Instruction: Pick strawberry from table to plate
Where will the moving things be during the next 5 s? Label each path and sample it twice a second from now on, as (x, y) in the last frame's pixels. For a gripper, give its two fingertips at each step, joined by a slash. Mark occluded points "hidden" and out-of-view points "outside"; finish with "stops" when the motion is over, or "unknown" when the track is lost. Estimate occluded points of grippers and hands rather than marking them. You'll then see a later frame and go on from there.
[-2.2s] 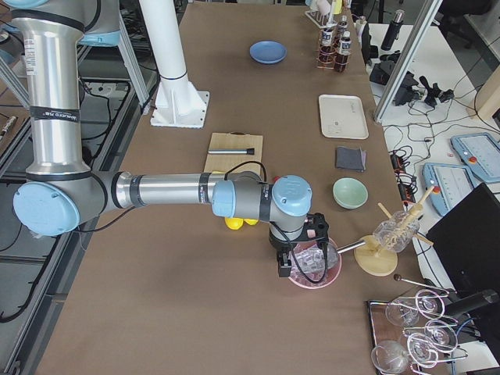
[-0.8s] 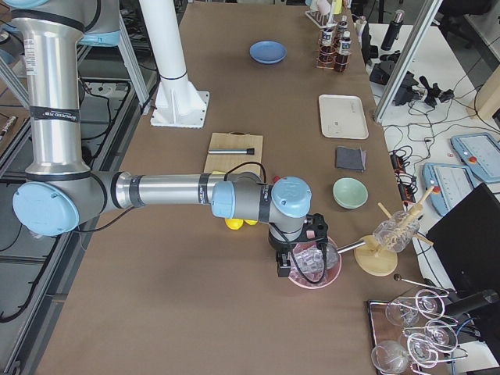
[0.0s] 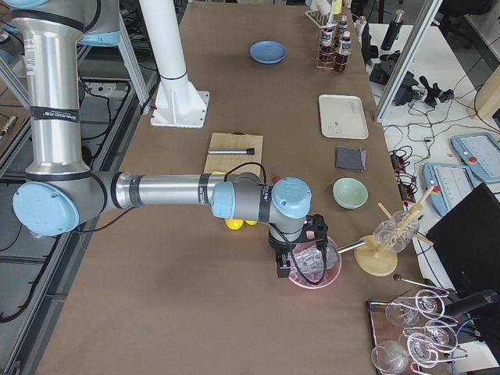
blue plate: (268, 52) (268, 52) (268, 52) (268, 52) (268, 53) (272, 56) (276, 59) (280, 63) (280, 89) (280, 103) (279, 110)
robot's left gripper: outside/(285, 4) outside/(288, 6) (289, 17)/(284, 22) (282, 36)/(278, 40) (279, 43)/(275, 47) (276, 49)/(274, 51) (275, 50)/(275, 50) (284, 56)/(284, 56) (286, 81)/(286, 81) (283, 98)/(283, 98) (285, 97)/(284, 98)
robot's right gripper: (278, 242)/(281, 271) (279, 241)/(282, 270) (280, 238)/(282, 267) (280, 237)/(282, 266) (280, 237)/(283, 265) (280, 237)/(283, 265) (280, 237)/(283, 265) (280, 237)/(283, 265) (279, 237)/(282, 265) (280, 237)/(282, 265) (283, 225)/(285, 252)

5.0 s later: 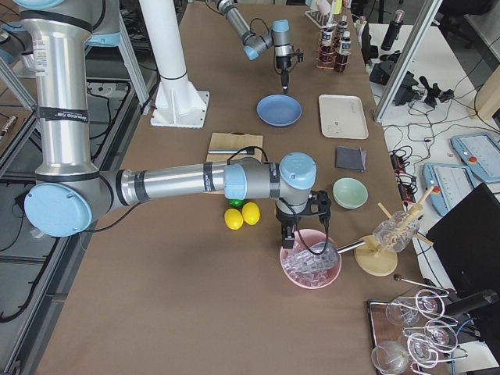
red strawberry: hidden hidden hidden (277, 180) hidden hidden hidden hidden (277, 179) (279, 173) (283, 154)
robot's left gripper: (285, 96)/(284, 98) (298, 66)/(296, 69) (306, 34)/(300, 38) (305, 1)/(298, 6) outside/(289, 3) outside/(286, 3) outside/(285, 4) stops
robot's right gripper: (283, 223)/(285, 250) (285, 193)/(285, 216) (288, 168)/(287, 188) (286, 156)/(284, 174) (282, 160)/(281, 176) (280, 166)/(280, 182) (278, 172)/(277, 186) (276, 173)/(275, 185) (275, 177)/(275, 185) (276, 174)/(276, 180) (282, 155)/(281, 160)

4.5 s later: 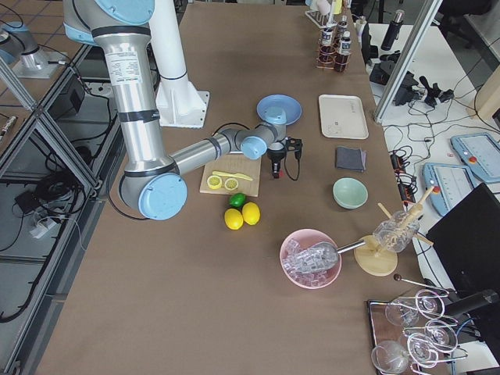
red strawberry: (279, 174) (282, 155) (283, 133) (283, 114) (282, 111) (280, 111) (280, 111) (280, 111) (280, 111) hidden hidden
robot's right gripper: (276, 175)/(276, 180) (282, 156)/(281, 161) (281, 129)/(279, 133) (282, 113)/(279, 117) (281, 109)/(278, 113) (279, 110)/(276, 114) (281, 106)/(274, 116) (291, 113)/(283, 123) (307, 134)/(303, 145) (306, 167)/(306, 183) (295, 202)/(297, 224)

